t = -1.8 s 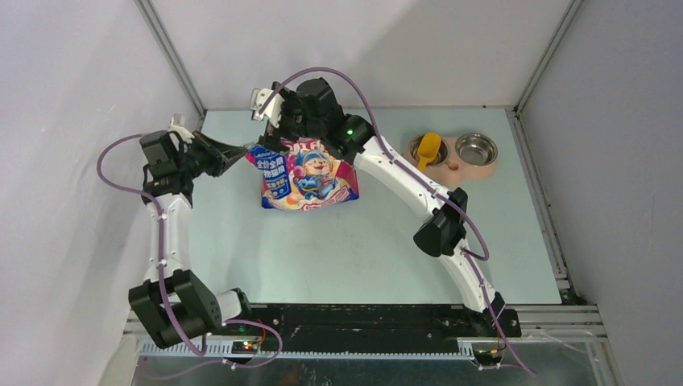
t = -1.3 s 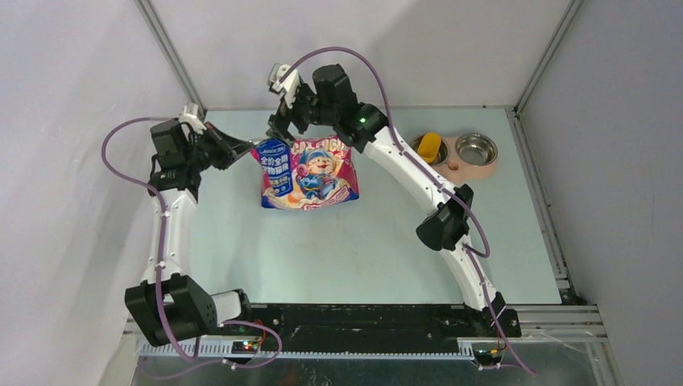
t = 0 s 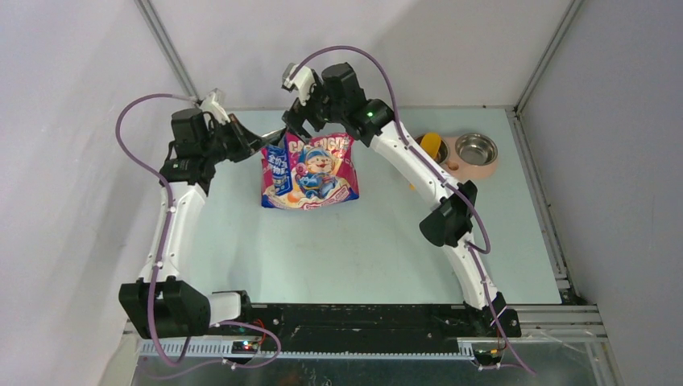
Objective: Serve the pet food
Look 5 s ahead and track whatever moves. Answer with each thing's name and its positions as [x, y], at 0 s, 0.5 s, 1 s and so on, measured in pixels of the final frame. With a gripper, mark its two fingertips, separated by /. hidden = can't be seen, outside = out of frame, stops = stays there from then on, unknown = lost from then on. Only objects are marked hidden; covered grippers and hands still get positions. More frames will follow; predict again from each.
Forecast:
robot's left gripper: [267, 142]/[267, 142] [264, 144]/[264, 144] [263, 144]/[263, 144] [254, 147]/[263, 144] [245, 133]/[268, 130] [250, 143]/[272, 144] [250, 147]/[266, 149] [251, 155]/[260, 156] [251, 156]/[253, 156] stops
robot's right gripper: [289, 130]/[304, 102] [271, 140]/[285, 110] [276, 132]/[290, 100] [277, 136]/[290, 105] [277, 137]/[292, 108] [278, 136]/[296, 109] [277, 138]/[296, 114] [276, 142]/[298, 121] [276, 144]/[299, 123] [286, 143]/[308, 124] [294, 139]/[317, 118]

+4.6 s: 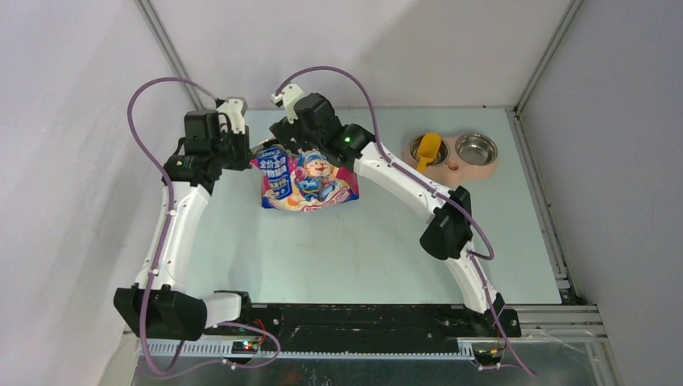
robot's left gripper: [251, 155]/[251, 155] [251, 155]/[251, 155] [246, 154]/[246, 154] [237, 154]/[237, 154] [234, 154]/[234, 154] [224, 145]/[252, 156] [264, 153]/[278, 170] [287, 159]/[292, 171] [282, 150]/[286, 158] [284, 153]/[284, 153] [282, 164]/[283, 166]
robot's right gripper: [290, 141]/[313, 122] [294, 138]/[316, 115] [290, 136]/[307, 108] [284, 139]/[296, 109] [283, 143]/[289, 115] [290, 138]/[290, 138] [297, 139]/[297, 139] stops

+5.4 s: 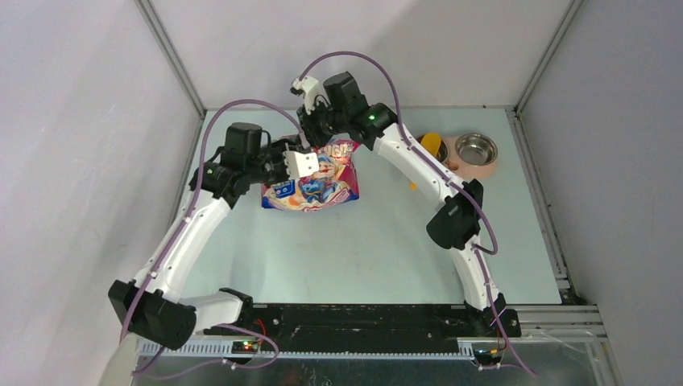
robot's left gripper: [291, 161]/[293, 169] [289, 142]/[295, 175] [285, 142]/[289, 167] [286, 150]/[286, 150] [281, 165]/[281, 165] [277, 176]/[277, 176] [273, 179]/[273, 179] [272, 181]/[272, 181] [282, 167]/[288, 187] [299, 154]/[306, 178] [304, 155]/[304, 155]
robot's right gripper: [298, 142]/[298, 142] [299, 141]/[299, 141] [299, 141]/[299, 141] [299, 142]/[299, 142] [297, 143]/[305, 132] [296, 150]/[302, 138] [311, 143]/[318, 129] [329, 142]/[340, 125] [331, 145]/[339, 132] [328, 143]/[333, 133] [332, 133]/[334, 130]

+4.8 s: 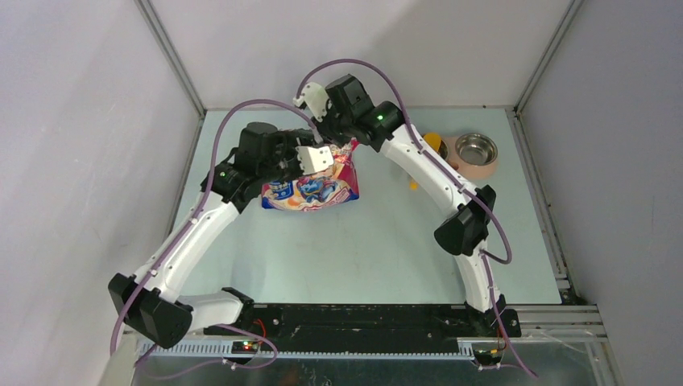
colorful pet food bag: [308, 172] [308, 169] [308, 166] [308, 167] [306, 168] [303, 168] [303, 168] [303, 167] [290, 173] [280, 176] [280, 175]
robot's left gripper: [302, 152]/[306, 164] [303, 164]/[303, 164] [300, 191]/[300, 191] [277, 124]/[296, 154] [278, 102]/[300, 132] [282, 102]/[301, 130] [290, 120]/[297, 131] [286, 115]/[286, 115] [259, 122]/[259, 122] [233, 113]/[250, 116] [218, 104]/[247, 109]
robot's right gripper: [331, 136]/[336, 127] [330, 124]/[330, 124] [329, 113]/[329, 113] [319, 115]/[336, 93] [343, 142]/[350, 105] [323, 172]/[322, 138] [315, 162]/[315, 151] [313, 160]/[313, 160] [316, 164]/[316, 158] [295, 181]/[290, 151] [289, 177]/[285, 148]

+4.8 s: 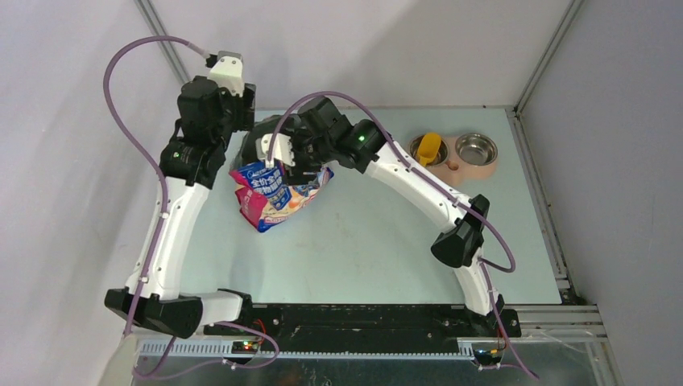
robot's left gripper: [219, 100]/[247, 105] [201, 100]/[235, 104] [199, 117]/[232, 122] [198, 119]/[232, 124] [190, 122]/[230, 127] [176, 128]/[218, 132] [179, 129]/[220, 133] [196, 134]/[235, 144] [249, 147]/[278, 175] [314, 184]/[324, 218] [324, 186]/[333, 219]
robot's right gripper: [291, 180]/[286, 151] [286, 171]/[283, 147] [288, 164]/[288, 164] [291, 175]/[291, 173] [277, 173]/[279, 141] [269, 177]/[269, 165] [271, 172]/[271, 168] [323, 127]/[339, 95] [410, 138]/[440, 129] [412, 149]/[439, 146] [412, 177]/[434, 175]

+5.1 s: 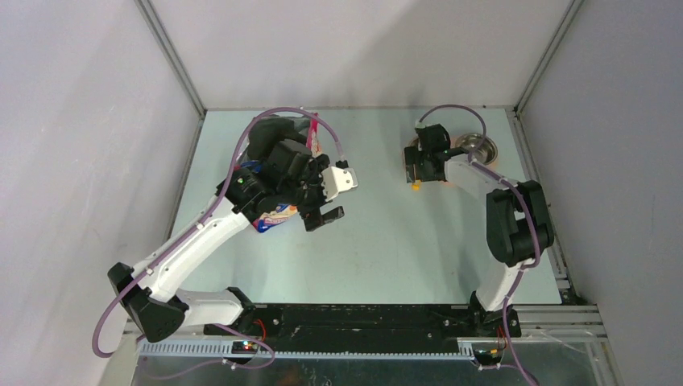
yellow plastic scoop: [426, 156] [426, 156] [424, 153] [423, 149] [421, 136] [401, 140] [386, 149] [380, 161] [371, 168] stops
robot's left gripper: [324, 186]/[333, 219] [325, 187]/[333, 221] [323, 186]/[332, 219] [315, 174]/[329, 206] [311, 148]/[332, 179] [330, 139]/[351, 166] [346, 150]/[363, 165] [336, 150]/[354, 157] [344, 155]/[353, 157] [348, 159]/[353, 161] [348, 160]/[353, 162]
robot's right gripper: [411, 178]/[433, 176] [407, 180]/[425, 177] [413, 179]/[427, 177] [422, 179]/[428, 178] [431, 157]/[438, 155] [427, 147]/[433, 142] [415, 174]/[419, 167] [412, 181]/[416, 173] [403, 186]/[405, 178] stops

